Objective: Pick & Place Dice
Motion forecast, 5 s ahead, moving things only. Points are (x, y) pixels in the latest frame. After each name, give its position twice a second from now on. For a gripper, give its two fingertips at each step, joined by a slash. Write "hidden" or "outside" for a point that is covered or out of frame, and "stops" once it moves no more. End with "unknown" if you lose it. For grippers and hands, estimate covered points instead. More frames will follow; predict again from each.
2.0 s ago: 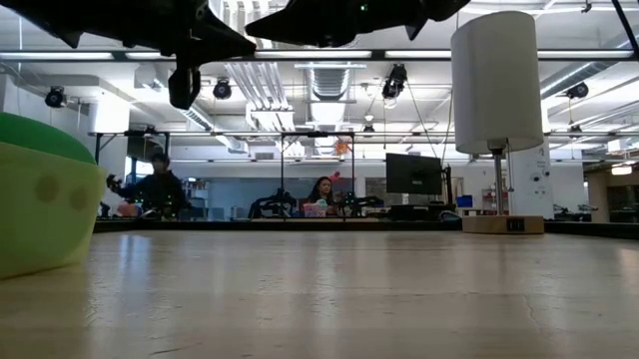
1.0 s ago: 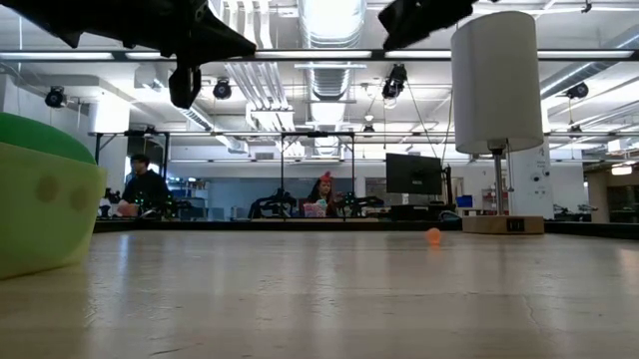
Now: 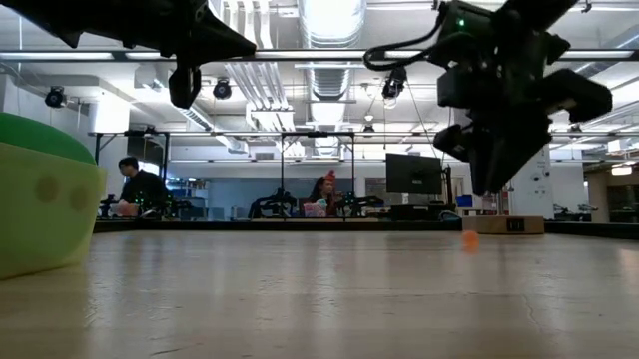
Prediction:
small orange die: (470, 239) (483, 240) (497, 240) stops
robot's right gripper: (493, 191)/(482, 193) (493, 209)/(484, 210) (488, 247)/(481, 246) (487, 205)/(482, 205) (493, 200)/(489, 200) (499, 200)/(487, 200) (509, 203)/(487, 204) (505, 222)/(486, 221) (515, 246)/(495, 244) (508, 247)/(494, 245) (498, 243)/(493, 242)

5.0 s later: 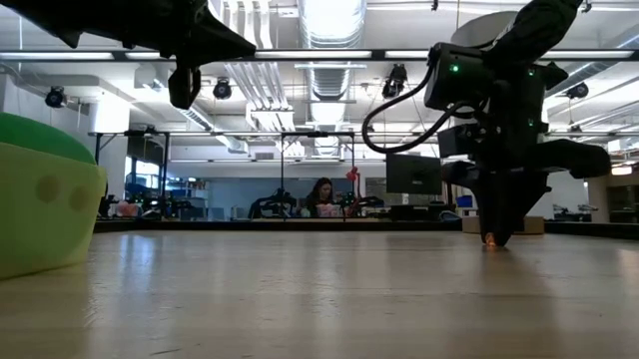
small orange die: (492, 239) (428, 177) (344, 93) hidden hidden hidden hidden hidden hidden hidden hidden
robot's left gripper: (254, 49)/(254, 49) (254, 50)/(254, 49) (249, 72)/(253, 55) (258, 74)/(262, 56) (279, 57)/(281, 42) (288, 62)/(291, 46) (288, 66)/(291, 46) (289, 59)/(292, 38) (292, 44)/(293, 26) (292, 36)/(293, 21) (292, 34)/(292, 24)
robot's right gripper: (498, 243)/(493, 242) (434, 183)/(430, 183) (347, 99)/(345, 98) (309, 55)/(309, 54) (313, 46)/(313, 45) (287, 67)/(287, 66) (288, 57)/(289, 56) (286, 46)/(287, 45) (284, 29)/(284, 28) (283, 21)/(284, 20) (283, 20)/(284, 19)

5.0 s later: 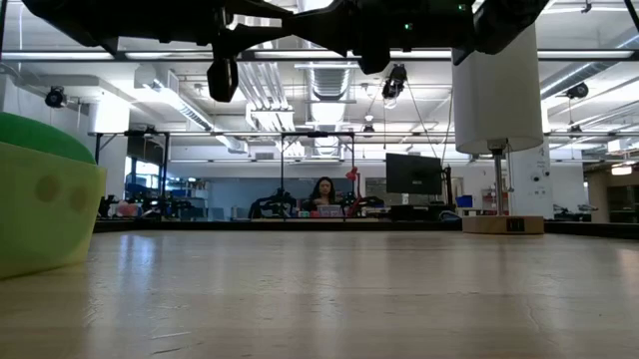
small orange die: hidden hidden hidden hidden (288, 35) (278, 35) (242, 40) hidden hidden hidden hidden
robot's left gripper: (292, 34)/(292, 24) (292, 43)/(293, 19) (292, 32)/(292, 24) (292, 33)/(292, 24) (292, 35)/(292, 26) (290, 28)/(289, 19) (236, 48)/(233, 37) outside outside outside outside
robot's right gripper: (283, 20)/(284, 19) (283, 20)/(283, 18) (283, 20)/(283, 19) (283, 21)/(283, 19) (284, 26)/(283, 22) (298, 7)/(295, 5) outside outside outside outside outside

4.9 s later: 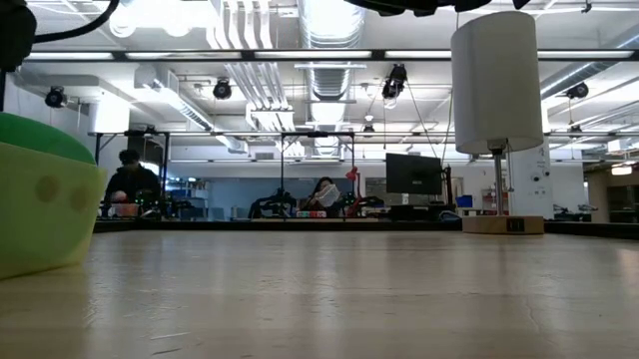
robot's left gripper: outside outside outside outside outside outside outside (113, 20)/(113, 20) (115, 51)/(115, 51) stops
robot's right gripper: outside outside outside outside outside outside outside (520, 44)/(520, 44) (509, 68)/(509, 68) stops

